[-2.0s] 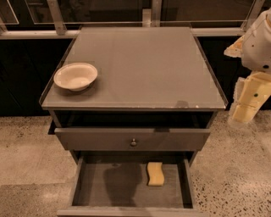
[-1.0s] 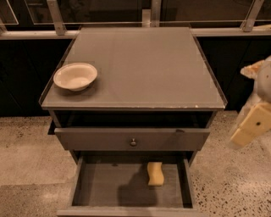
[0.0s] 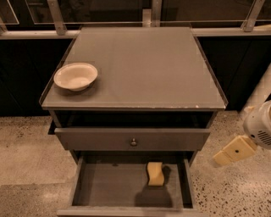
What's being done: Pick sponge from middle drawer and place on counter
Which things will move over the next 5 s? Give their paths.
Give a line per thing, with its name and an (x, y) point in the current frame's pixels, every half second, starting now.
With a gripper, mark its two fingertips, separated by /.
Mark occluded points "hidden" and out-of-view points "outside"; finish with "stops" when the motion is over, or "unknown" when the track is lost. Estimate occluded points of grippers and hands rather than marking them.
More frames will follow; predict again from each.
robot gripper: (213, 163)/(245, 110) (196, 175)/(232, 129) (180, 186)/(219, 148) (169, 195)/(211, 162) (169, 196)/(210, 163) (155, 206)/(192, 186) (146, 201)/(181, 189) (147, 200)/(182, 190) (143, 200)/(177, 190) (138, 198)/(171, 187) (136, 196)/(169, 186)

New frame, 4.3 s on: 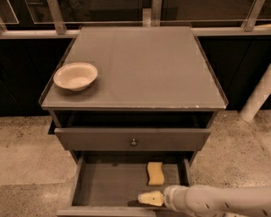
yellow sponge: (155, 174) (155, 174) (155, 174) (155, 174) (155, 174) (155, 174) (155, 174) (155, 174) (155, 174) (153, 168) (150, 166)
robot gripper: (138, 198)/(172, 188) (136, 196)/(169, 186) (134, 195)/(167, 185) (134, 191)/(165, 182) (136, 185)/(165, 175) (138, 178)/(164, 169) (142, 175)/(162, 168) (149, 174)/(158, 170) (151, 173)/(157, 170) (148, 167)/(153, 163) (145, 164)/(150, 160)

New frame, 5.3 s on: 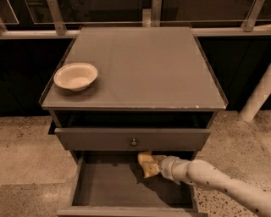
yellow sponge: (148, 165) (151, 169) (154, 172) (156, 171) (154, 159) (153, 152) (155, 144) (157, 128) (153, 101) (148, 78) (146, 70)
robot gripper: (143, 164)/(149, 159) (146, 168)/(153, 163) (150, 172)/(156, 166) (151, 171)/(159, 164) (149, 160)/(158, 151) (148, 152)/(158, 142) (149, 144)/(160, 134) (150, 128)/(163, 117) (146, 101)/(160, 90) (140, 78)/(154, 68) (138, 69)/(152, 61)

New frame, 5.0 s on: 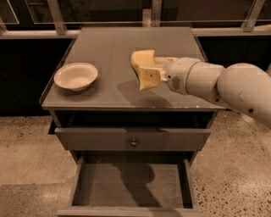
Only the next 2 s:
yellow sponge: (146, 70) (150, 70) (150, 73) (149, 78) (147, 82)
robot gripper: (138, 69)/(152, 61) (143, 69)/(156, 62) (141, 72)/(162, 61) (136, 76)/(169, 58) (131, 80)/(177, 56)

